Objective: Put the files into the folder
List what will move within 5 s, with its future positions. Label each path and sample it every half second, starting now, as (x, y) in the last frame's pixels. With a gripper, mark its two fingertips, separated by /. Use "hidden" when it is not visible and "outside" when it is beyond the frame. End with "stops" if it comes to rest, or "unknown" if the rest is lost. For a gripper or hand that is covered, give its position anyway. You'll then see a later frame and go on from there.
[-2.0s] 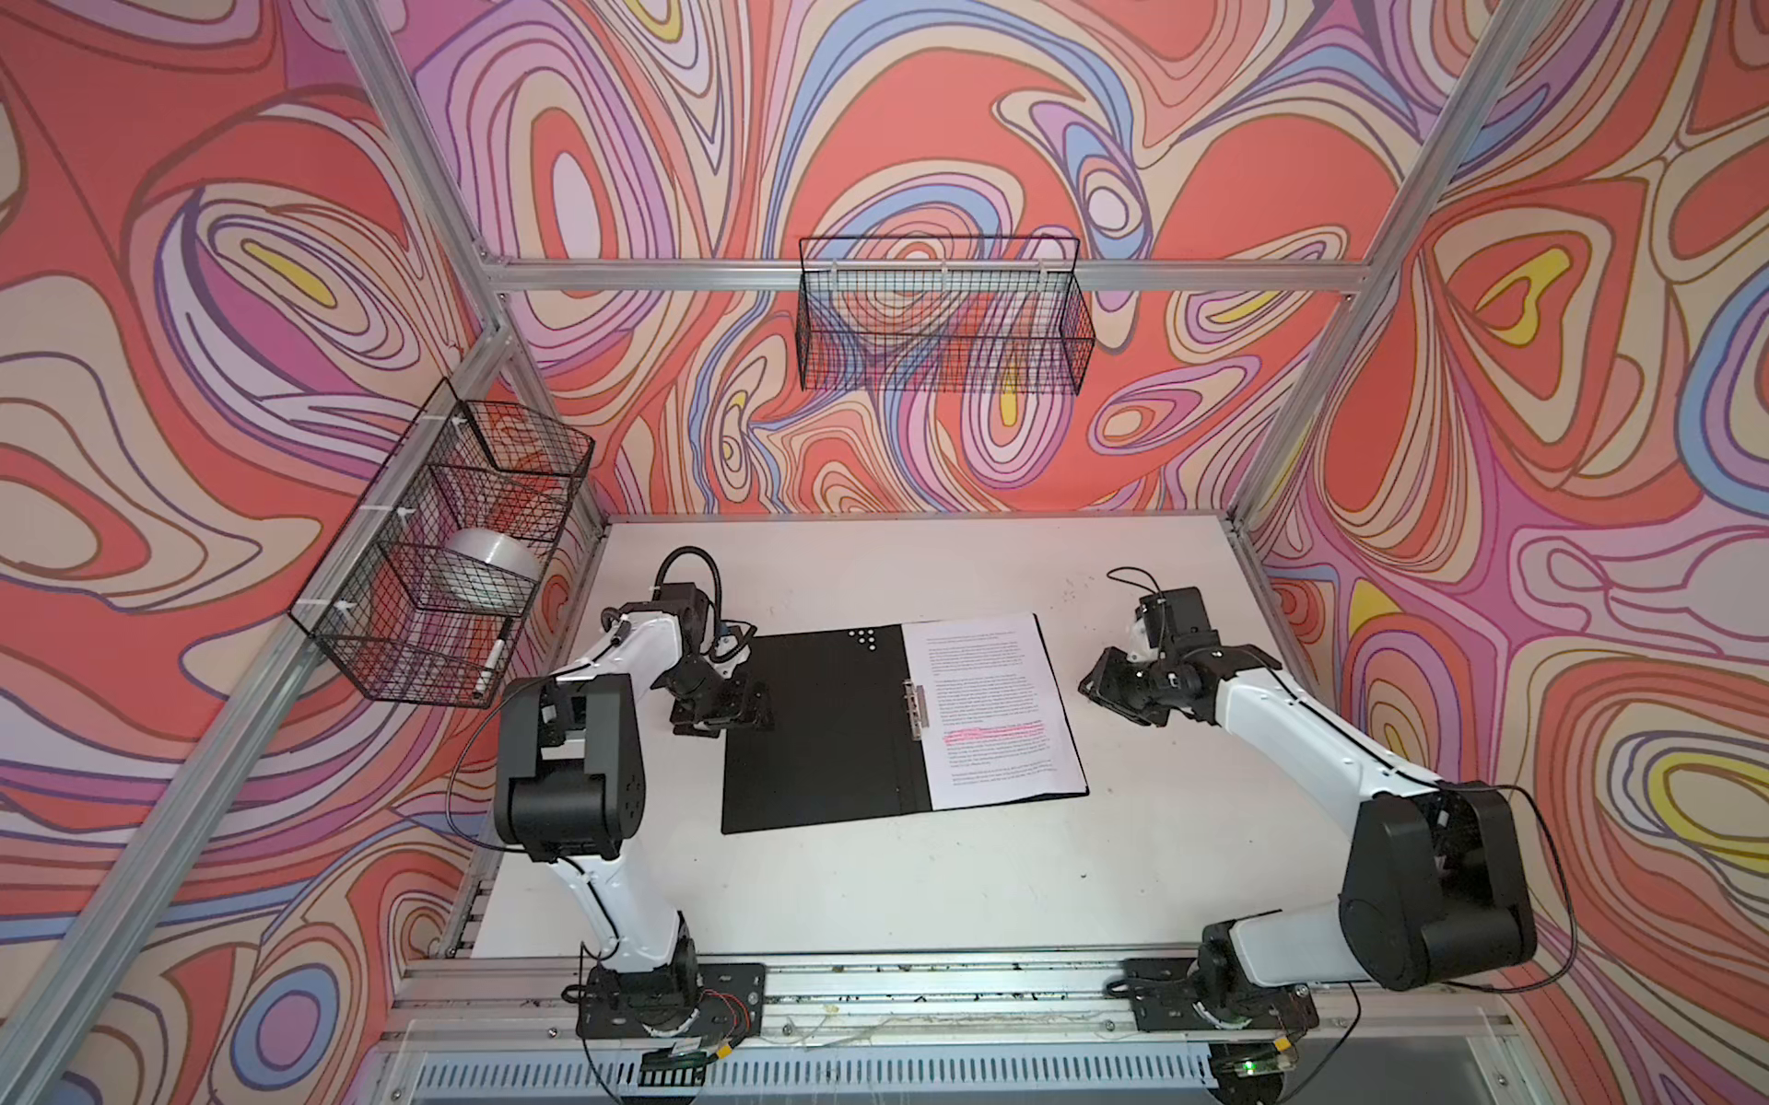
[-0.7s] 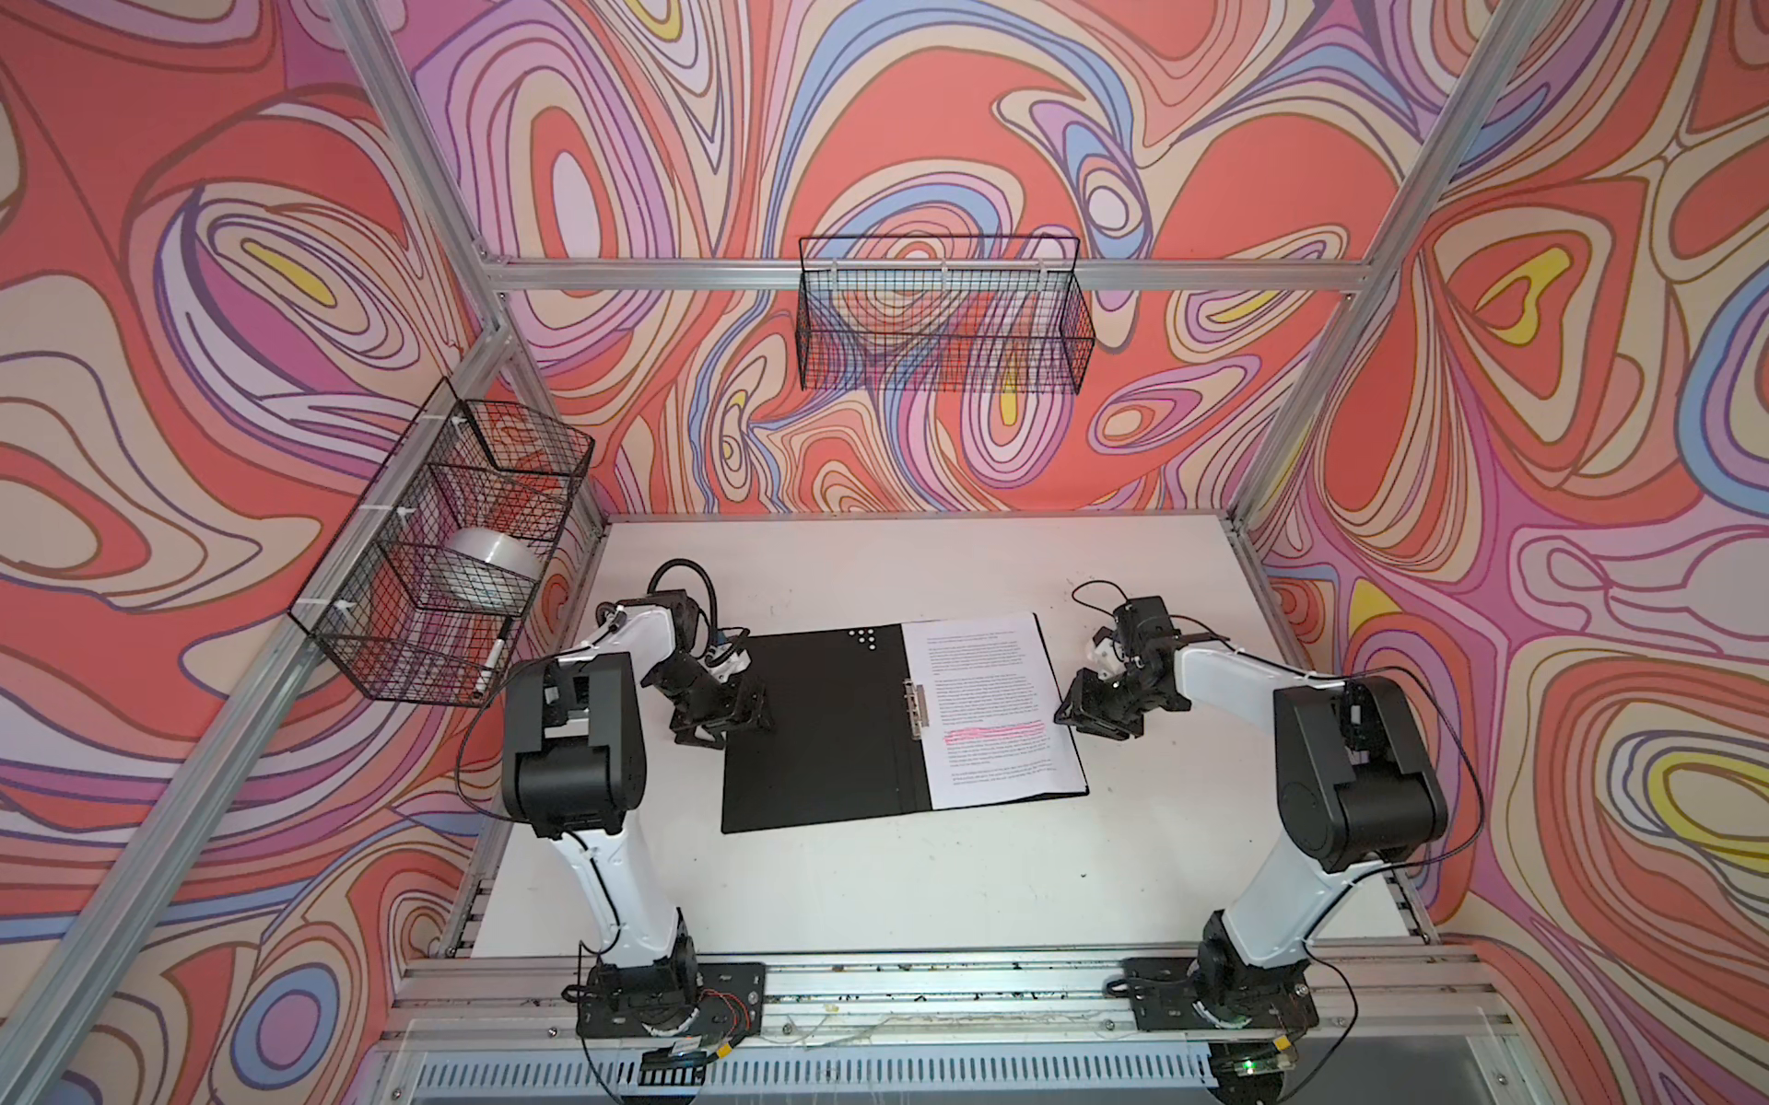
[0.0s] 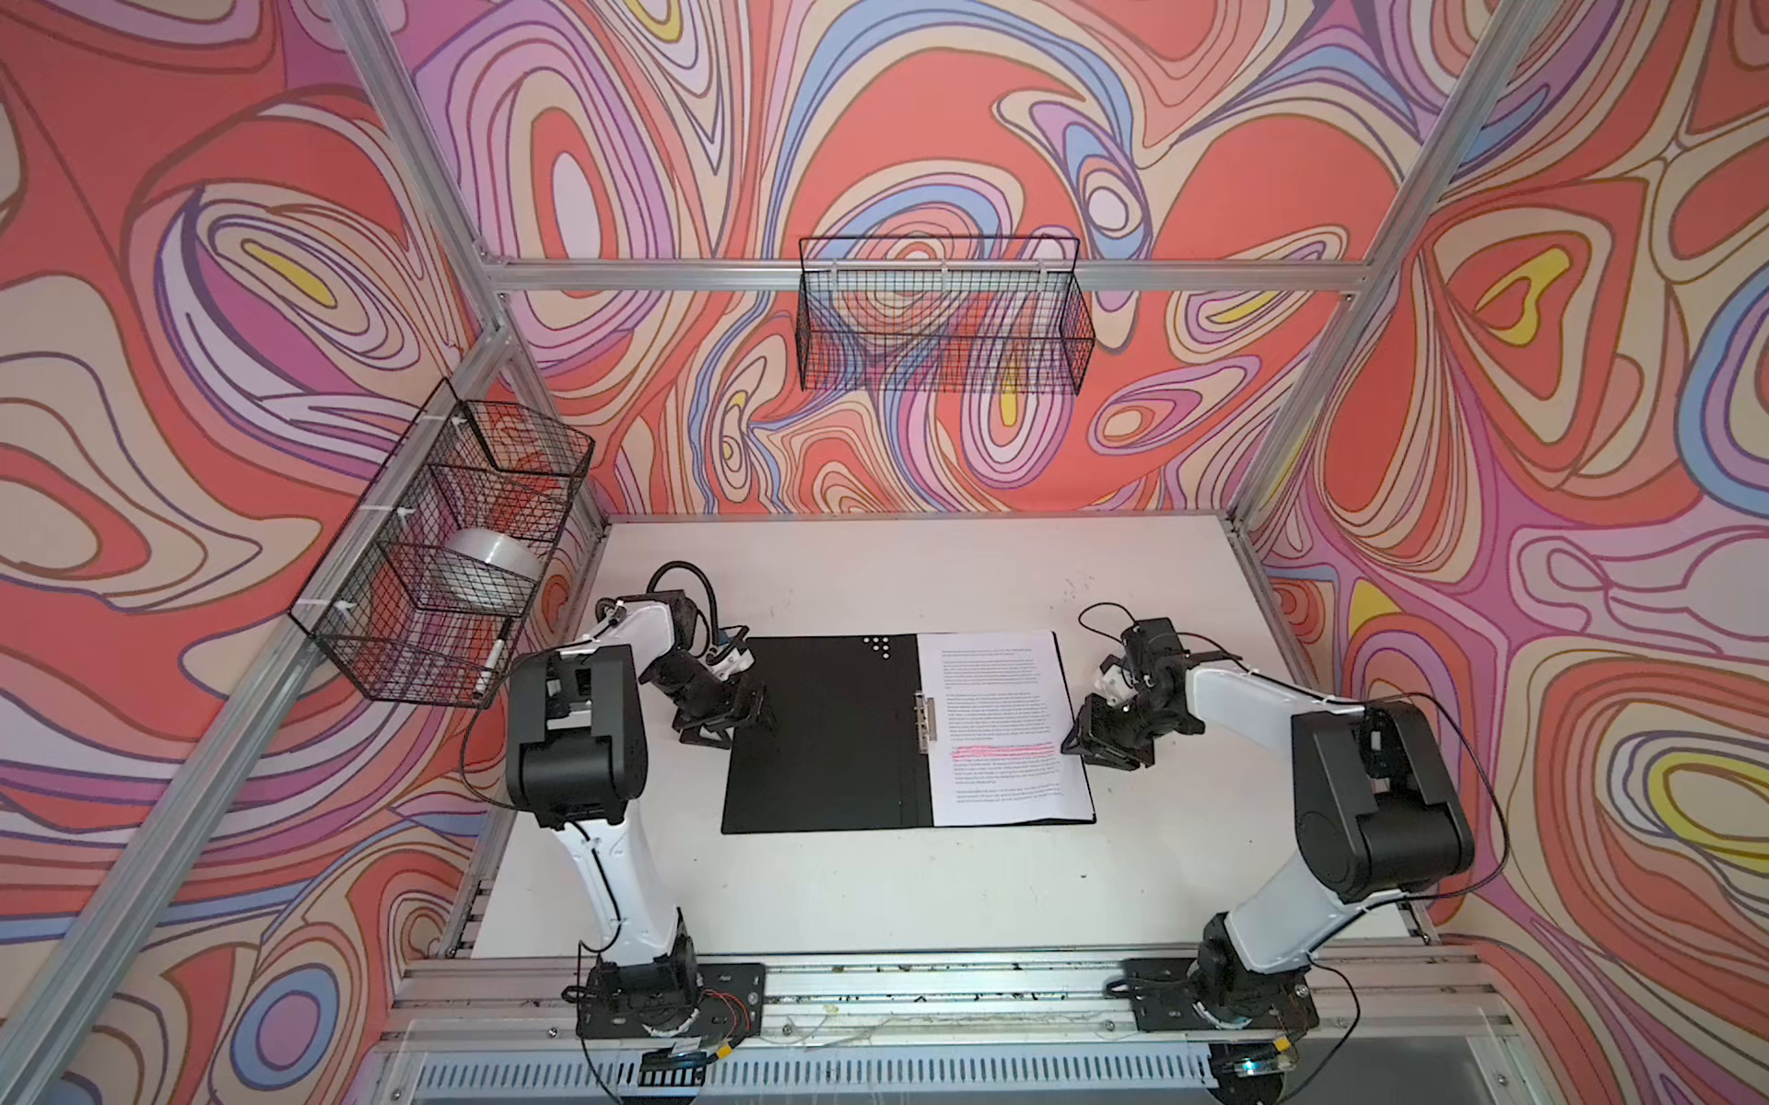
grey folder with black lining: (907, 732) (909, 732) (915, 731) (920, 729) (923, 727) (916, 722) (917, 719) (924, 716) (942, 713) (967, 713) (992, 724)
robot's left gripper: (732, 745)/(777, 733) (736, 745)/(779, 733) (742, 739)/(782, 727) (748, 729)/(784, 718) (753, 721)/(785, 714) (779, 724)/(804, 713) (778, 719)/(802, 709) (777, 705)/(799, 696) (800, 688)/(824, 682) (851, 679)/(877, 680) (895, 678)/(924, 685)
robot's right gripper: (1062, 750)/(1083, 760) (1064, 755)/(1086, 765) (1069, 755)/(1091, 765) (1074, 756)/(1097, 765) (1077, 755)/(1100, 765) (1066, 755)/(1087, 765) (1064, 755)/(1087, 765) (1060, 746)/(1081, 756) (1063, 718)/(1085, 727) (1030, 678)/(1047, 692) (1015, 654)/(1023, 672)

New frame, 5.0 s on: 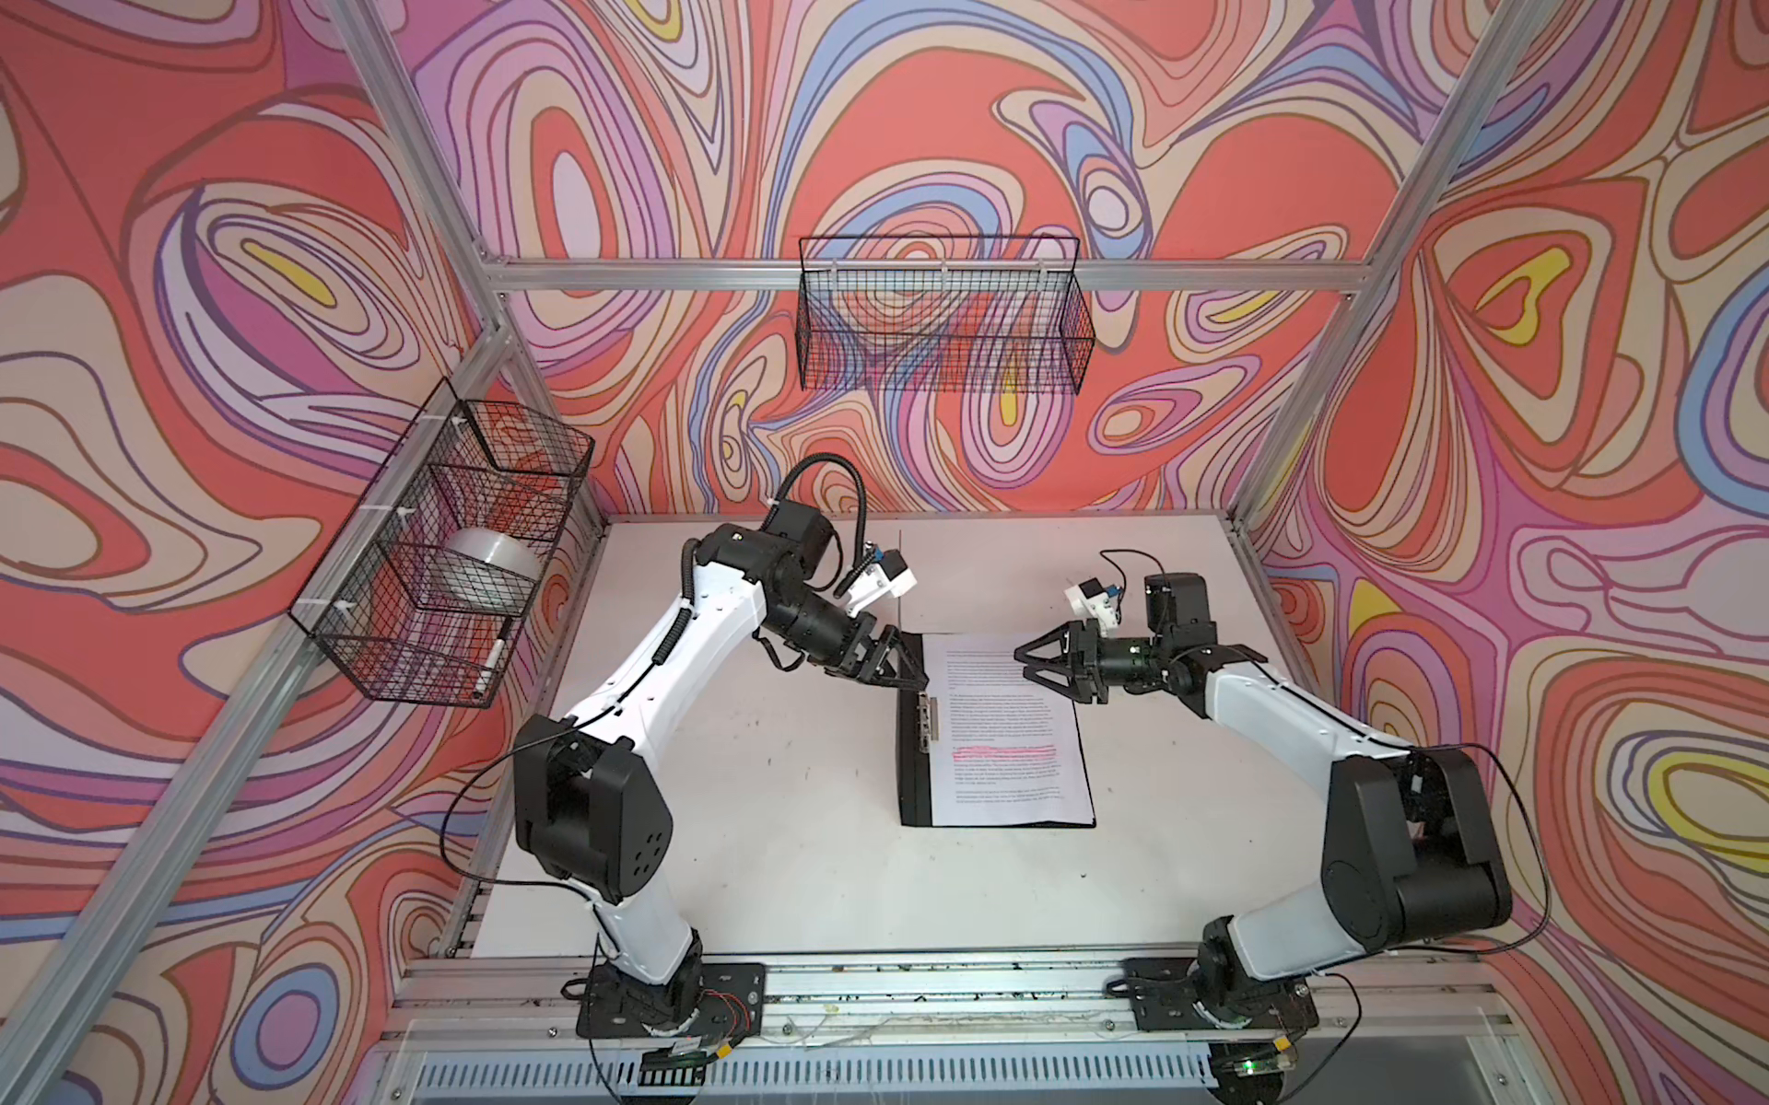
robot's left gripper: (895, 678)/(924, 685) (929, 686)/(962, 700) (930, 685)/(968, 702) (955, 679)/(993, 703) (951, 677)/(991, 702) (943, 675)/(983, 704) (912, 655)/(953, 675) (882, 680)/(924, 695) (854, 662)/(895, 670) (832, 664)/(872, 667) (832, 664)/(873, 665)
robot's right gripper: (1015, 654)/(1023, 672) (1003, 647)/(1009, 666) (999, 639)/(1005, 658) (1001, 633)/(1004, 653) (1001, 627)/(1004, 646) (1004, 625)/(1007, 644) (1005, 636)/(1010, 654) (1009, 653)/(1018, 669) (992, 685)/(1002, 694) (974, 693)/(990, 701) (1003, 699)/(1026, 706)

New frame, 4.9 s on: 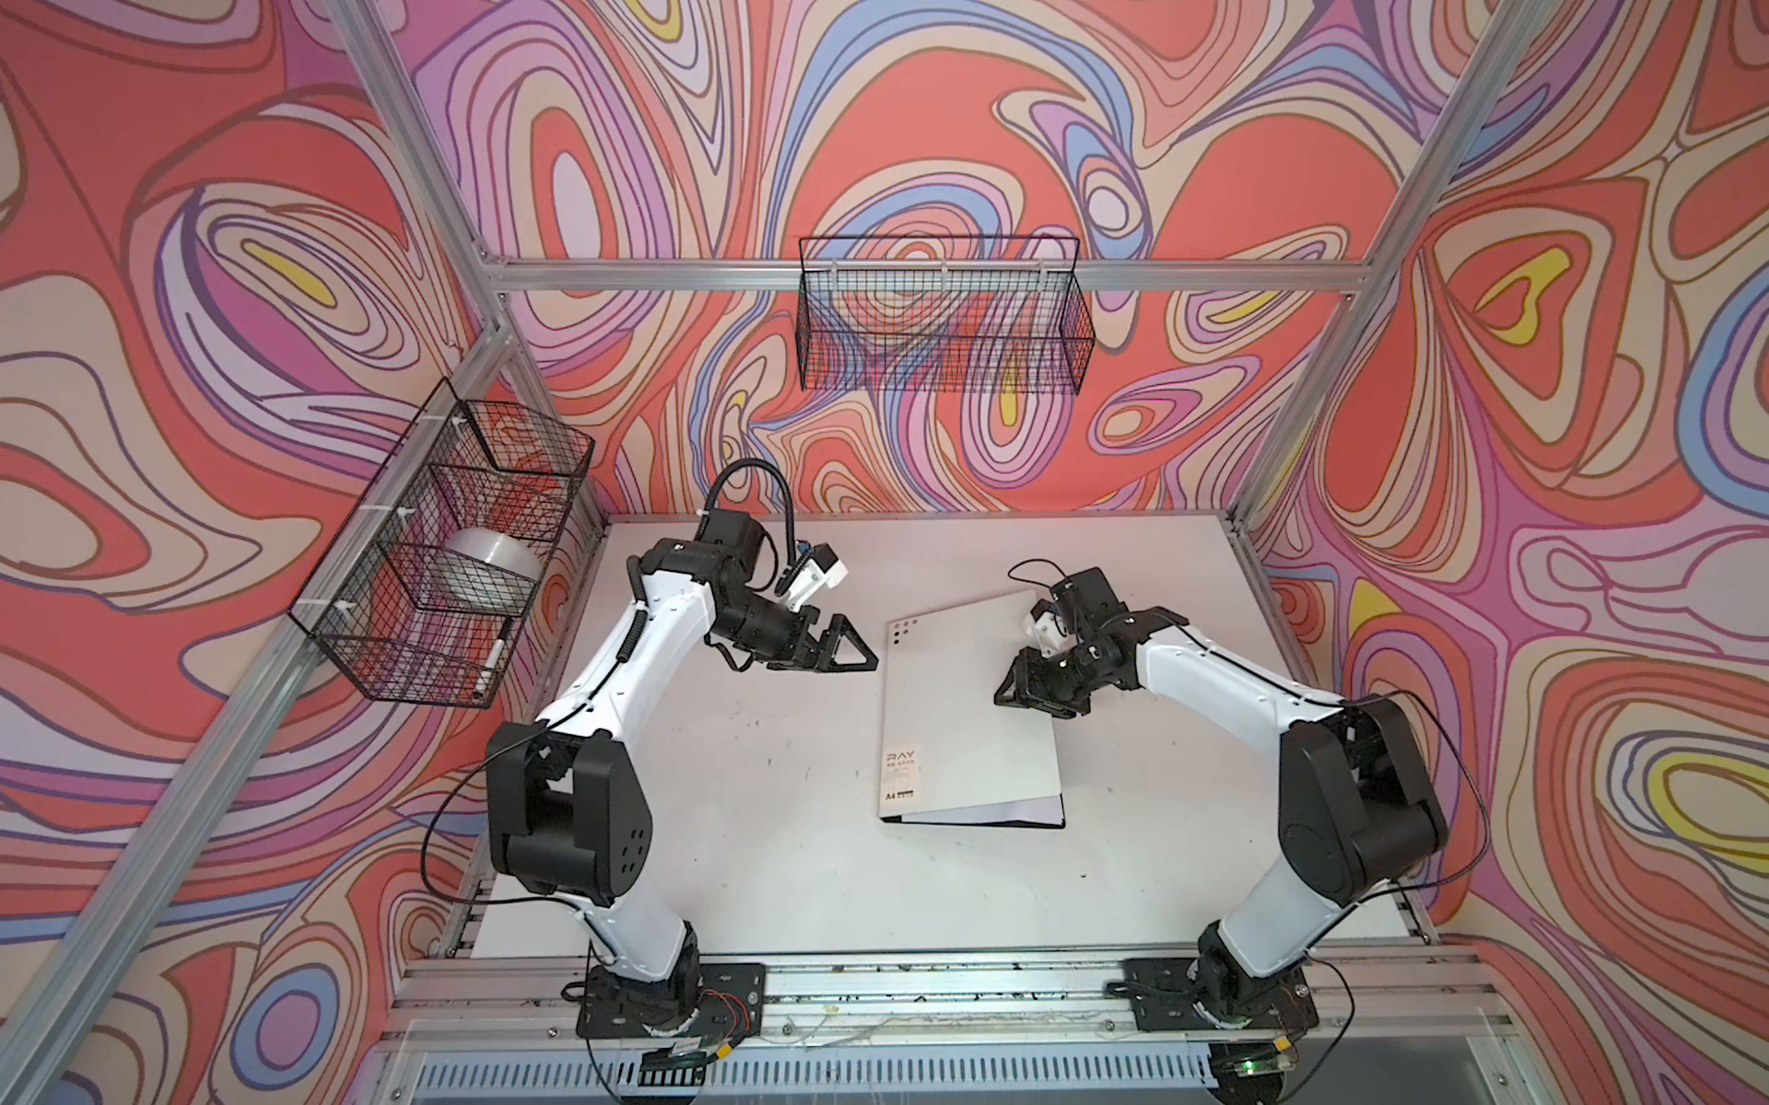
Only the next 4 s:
robot's left gripper: (832, 663)/(873, 665) (832, 664)/(873, 664) (832, 665)/(873, 665) (828, 663)/(871, 663) (744, 663)/(807, 674) (697, 647)/(765, 649) (688, 678)/(755, 680) (686, 664)/(752, 665) (685, 665)/(751, 666)
robot's right gripper: (997, 700)/(1019, 706) (1013, 703)/(1044, 710) (1043, 693)/(1081, 697) (1068, 682)/(1107, 685) (1068, 677)/(1136, 670) (1133, 676)/(1203, 684) (1133, 653)/(1199, 663) (1116, 626)/(1178, 631) (1112, 634)/(1174, 638)

